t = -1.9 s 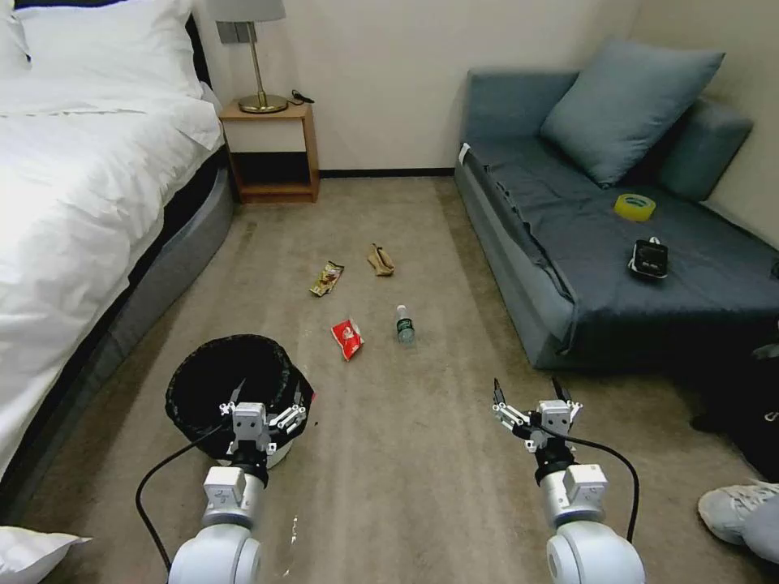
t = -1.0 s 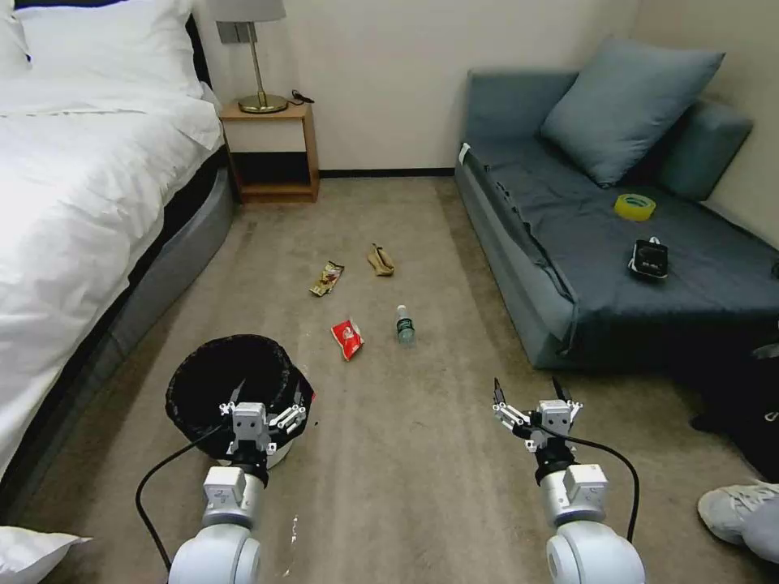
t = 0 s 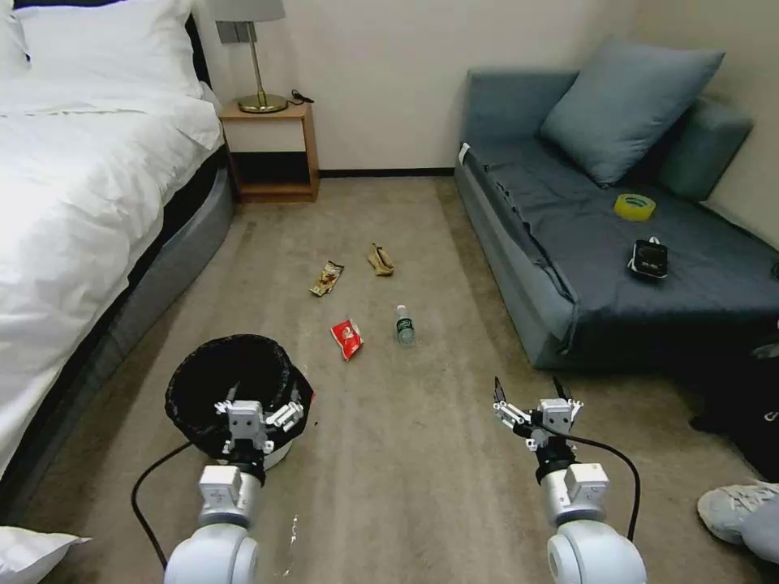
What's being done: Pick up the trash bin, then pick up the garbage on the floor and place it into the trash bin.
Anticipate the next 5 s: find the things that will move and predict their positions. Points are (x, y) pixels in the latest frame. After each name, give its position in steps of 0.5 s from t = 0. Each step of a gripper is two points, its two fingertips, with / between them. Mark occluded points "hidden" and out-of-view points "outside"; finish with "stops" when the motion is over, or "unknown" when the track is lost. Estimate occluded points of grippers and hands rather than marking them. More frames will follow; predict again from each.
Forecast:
trash bin with black liner: (240, 403) (240, 403) (240, 403) (240, 403) (240, 403) (240, 403) (237, 401) (231, 398) (220, 394) (209, 400) (204, 401)
robot's left gripper: (244, 385)/(299, 387) (156, 373)/(226, 363) (105, 391)/(171, 370) (125, 409)/(181, 384) (147, 405)/(195, 381) (157, 418)/(201, 394) (173, 417)/(197, 402) (183, 412)/(185, 411) (153, 395)/(154, 394) (137, 404)/(139, 403) (133, 405)/(136, 404)
robot's right gripper: (554, 382)/(498, 383) (620, 317)/(548, 311) (620, 320)/(548, 314) (610, 317)/(540, 312) (606, 314)/(537, 309) (604, 313)/(536, 308) (601, 314)/(534, 308) (604, 308)/(536, 303) (612, 298)/(545, 291) (598, 298)/(533, 294) (594, 299)/(529, 297)

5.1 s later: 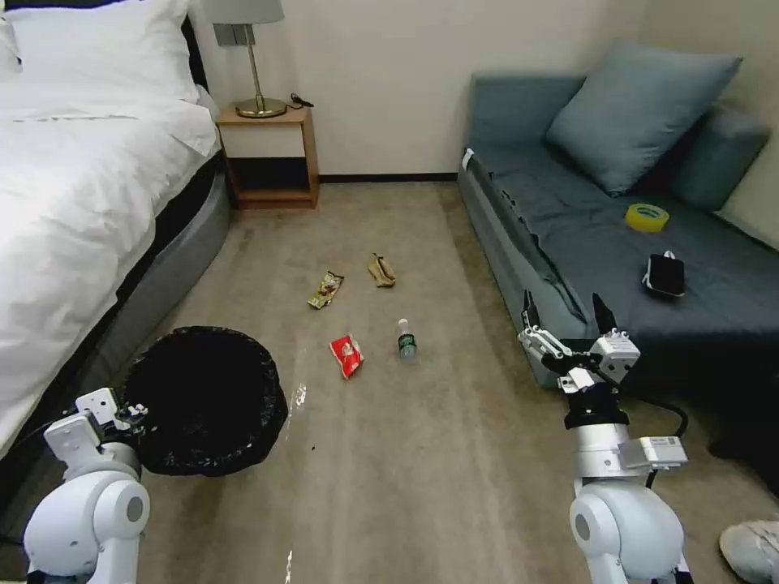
clear plastic bottle with green label: (407, 342) (408, 369) (409, 397) (409, 415) (410, 427) (410, 427) (410, 427) (409, 426) (407, 419) (345, 375) (243, 370)
red snack bag: (347, 355) (343, 385) (340, 414) (338, 434) (337, 447) stops
crumpled brown paper wrapper: (381, 271) (380, 289) (380, 306) (380, 317) (380, 325) stops
robot's left gripper: (131, 404)/(133, 403) (124, 403)/(126, 402) (129, 403)/(131, 402) (127, 403)/(129, 402) (122, 405)/(124, 403) (125, 405)/(127, 404) (125, 412)/(126, 411) (120, 415)/(122, 414) (120, 415)/(122, 414) (130, 416)/(132, 416) (139, 418)/(141, 417)
robot's right gripper: (593, 300)/(528, 297) (592, 302)/(527, 299) (589, 302)/(525, 300) (580, 300)/(515, 300) (466, 347)/(420, 345) (448, 397)/(406, 401) (434, 419)/(397, 428) (432, 426)/(405, 434) (421, 430)/(410, 434) (371, 369)/(362, 371) (244, 382)/(234, 385)

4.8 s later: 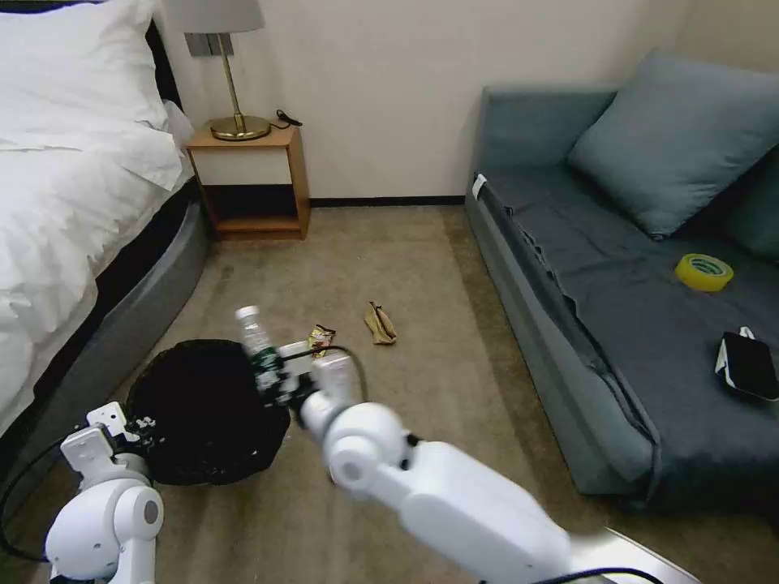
trash bin with black liner: (207, 411) (208, 411) (209, 411) (208, 409) (206, 408) (202, 406) (199, 404) (198, 405) (187, 407) (166, 409) (160, 411)
clear plastic bottle with green label: (263, 356) (213, 391) (220, 425) (220, 425) (220, 425) (217, 422) (214, 419) (212, 420) (204, 421) (185, 422) (179, 424)
red snack bag: (337, 447) (337, 447) (337, 447) (337, 447) (337, 447) (337, 450) (335, 461) (332, 486) stops
crumpled brown paper wrapper: (380, 325) (380, 325) (380, 325) (380, 325) (380, 325) (380, 327) (380, 333) (379, 346) stops
robot's left gripper: (138, 418)/(140, 417) (140, 418)/(142, 418) (141, 417)/(143, 416) (139, 416)/(140, 415) (138, 414)/(140, 413) (130, 412)/(131, 412) (127, 412)/(129, 411) (127, 413)/(129, 412) (120, 414)/(122, 413) (84, 421)/(86, 420) (73, 424)/(75, 423)
robot's right gripper: (279, 363)/(268, 365) (230, 400)/(213, 407) (251, 389)/(204, 410) (296, 275)/(238, 288) (493, 240)/(428, 257) (529, 314)/(462, 321) (513, 320)/(448, 327) (502, 315)/(438, 323) (417, 333)/(370, 345) (368, 426)/(331, 452) (356, 466)/(323, 501)

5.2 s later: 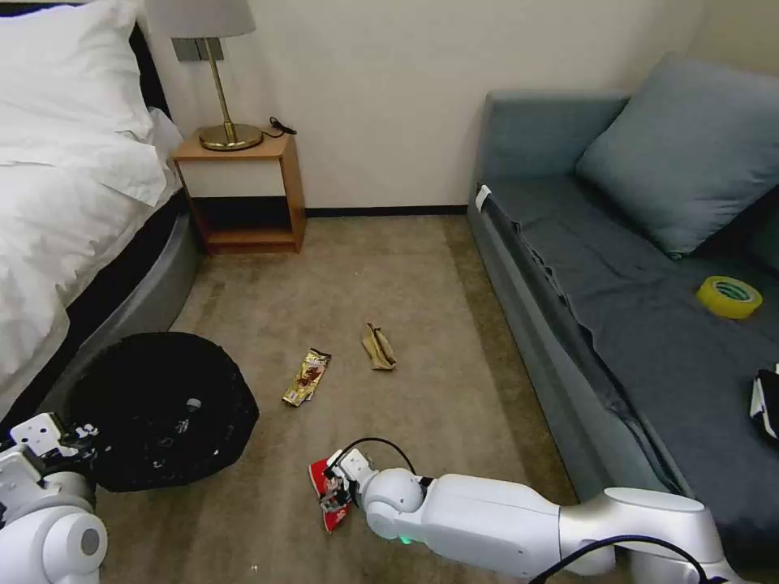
trash bin with black liner: (162, 411) (161, 411) (162, 412) (165, 412) (175, 413) (187, 415) stops
clear plastic bottle with green label: (181, 425) (181, 425) (181, 426) (184, 426) (194, 426) (205, 427) (206, 427) hidden hidden hidden hidden
red snack bag: (331, 492) (332, 492) (333, 490) (341, 456) (308, 388) (214, 358) (179, 402) (202, 422) (209, 429) stops
crumpled brown paper wrapper: (379, 349) (379, 349) (379, 349) (379, 349) (379, 349) (379, 349) (379, 349) (379, 349) (379, 349) (378, 354) (378, 365)
robot's left gripper: (79, 424)/(81, 423) (80, 424)/(82, 423) (82, 425)/(84, 423) (83, 424)/(85, 423) (100, 423)/(102, 422) (115, 425)/(117, 424) (114, 423)/(116, 422) (113, 422)/(115, 421) (109, 423)/(111, 422) stops
robot's right gripper: (355, 463)/(323, 497) (354, 464)/(335, 483) (347, 471)/(340, 479) (337, 471)/(337, 472) (364, 370)/(363, 370) (215, 336)/(215, 336) (196, 388)/(189, 393) (240, 312)/(197, 335) (501, 226)/(433, 246) (546, 317)/(476, 319) (528, 319)/(460, 325)

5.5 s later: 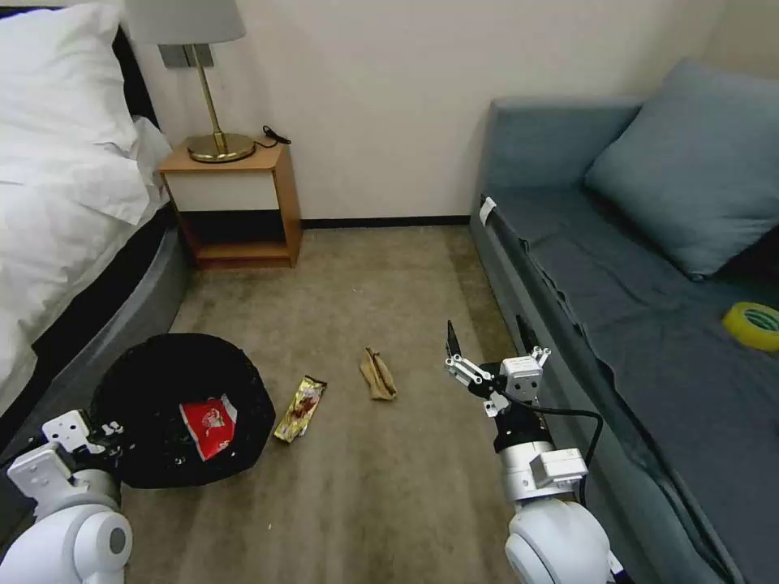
trash bin with black liner: (183, 410) (183, 411) (183, 413) (181, 419) (173, 425) (169, 427) (166, 429) (164, 429) (165, 429) (167, 428) (175, 424)
red snack bag: (208, 426) (208, 427) (207, 429) (204, 434) (197, 440) (194, 443) (190, 445) (189, 444) (189, 444) (192, 442) (199, 439)
crumpled brown paper wrapper: (377, 376) (378, 416) (379, 439) (379, 439) (379, 439) (379, 439) (375, 440) (378, 439) (380, 436) (365, 410) (283, 349)
robot's left gripper: (106, 419)/(108, 418) (106, 421)/(108, 420) (106, 422)/(108, 421) (101, 429)/(103, 428) (97, 433)/(99, 432) (94, 435)/(96, 434) (90, 438)/(92, 437) (88, 438)/(90, 437) (89, 438)/(91, 437) (90, 436)/(92, 435) (101, 433)/(103, 432)
robot's right gripper: (517, 321)/(452, 328) (512, 323)/(448, 331) (500, 321)/(436, 330) (428, 320)/(380, 334) (405, 375)/(368, 394) (407, 407)/(376, 430) (407, 416)/(378, 440) (400, 422)/(380, 439) (388, 429)/(386, 431) (381, 409)/(381, 409) (267, 327)/(267, 327)

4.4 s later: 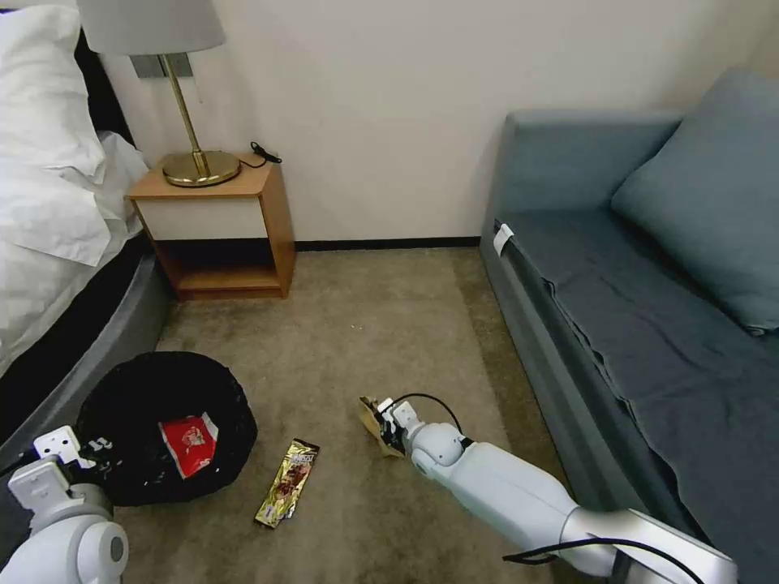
trash bin with black liner: (166, 428) (174, 425) (177, 421) (180, 417) (179, 416) (178, 415) (176, 414) stops
red snack bag: (190, 443) (198, 439) (202, 437) (204, 434) (203, 432) (202, 430) (201, 429) stops
crumpled brown paper wrapper: (382, 427) (296, 341) (231, 381) (179, 416) (177, 430) (176, 444) (175, 449) stops
robot's left gripper: (90, 437)/(92, 436) (99, 433)/(101, 432) (105, 428)/(107, 427) (105, 426)/(107, 426) (104, 425)/(107, 424) (103, 424)/(105, 423) (99, 425)/(101, 424) (98, 424)/(99, 423) (94, 425)/(96, 424) stops
robot's right gripper: (385, 420)/(385, 420) (309, 338)/(309, 338) (192, 367)/(192, 367) (200, 388)/(182, 399) (234, 328)/(182, 355) (374, 222)/(315, 244) (529, 273)/(459, 278) (521, 309)/(453, 313) (510, 308)/(444, 314) (433, 284)/(381, 295) (349, 360)/(310, 384)

